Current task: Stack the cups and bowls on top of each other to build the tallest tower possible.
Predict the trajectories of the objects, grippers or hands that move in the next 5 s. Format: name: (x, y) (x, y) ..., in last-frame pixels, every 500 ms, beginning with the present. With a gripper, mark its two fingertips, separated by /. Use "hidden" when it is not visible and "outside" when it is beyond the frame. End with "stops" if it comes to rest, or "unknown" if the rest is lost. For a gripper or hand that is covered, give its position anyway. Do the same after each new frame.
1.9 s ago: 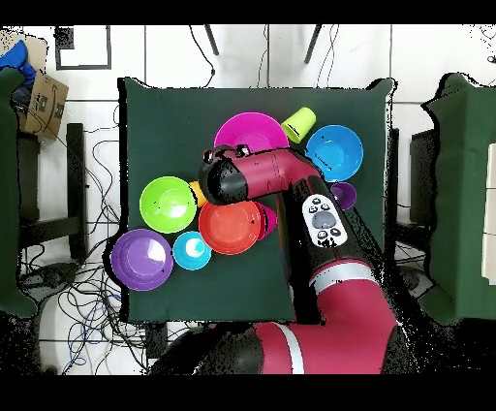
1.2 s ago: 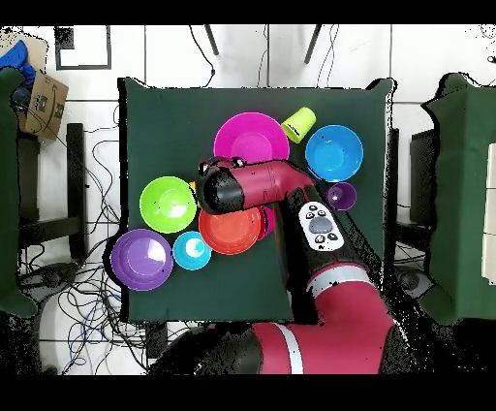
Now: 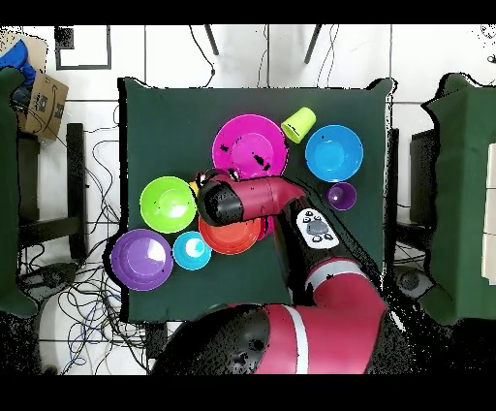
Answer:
magenta bowl: (250, 151) (241, 155) (241, 155) (242, 155) (251, 151) (254, 148) (254, 150) (254, 163) (262, 176) (277, 180) (278, 179)
gripper: (210, 170)/(224, 168) (208, 166)/(222, 165) (208, 165)/(221, 164) (209, 167)/(221, 165) (218, 161)/(219, 161) (222, 158)/(222, 158) (222, 157)/(222, 157) (222, 161)/(222, 161) (231, 176)/(231, 176) (246, 176)/(246, 176) (245, 173)/(245, 173)

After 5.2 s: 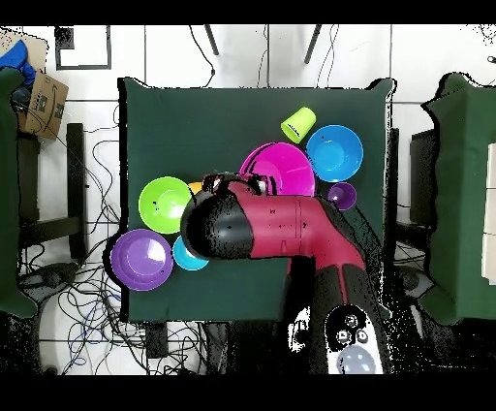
magenta bowl: (277, 179) (274, 193) (271, 205) (268, 212) (264, 226) (255, 239) (246, 272) (243, 280) stops
red bowl: (230, 223) (230, 223) (230, 223) (230, 223) (230, 223) (230, 223) (250, 235) (256, 237) stops
magenta cup: hidden hidden hidden hidden hidden (262, 221) (269, 222) stops
gripper: (244, 175)/(244, 175) (240, 190)/(240, 190) (237, 201)/(237, 201) (235, 208)/(235, 208) (230, 226)/(230, 226) (221, 241)/(227, 241) (212, 240)/(230, 240) (208, 238)/(226, 239) (208, 237)/(226, 238) (206, 236)/(224, 237) (206, 233)/(224, 234)

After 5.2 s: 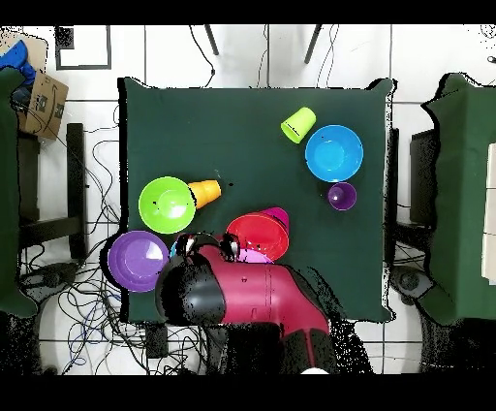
gripper: (206, 230)/(225, 231) (206, 227)/(224, 228) (198, 223)/(217, 225) (190, 222)/(208, 223) (184, 218)/(203, 219) (180, 211)/(199, 212) (182, 207)/(200, 208) (183, 206)/(201, 207) (183, 205)/(201, 206) (184, 210)/(202, 212) (188, 216)/(205, 218)

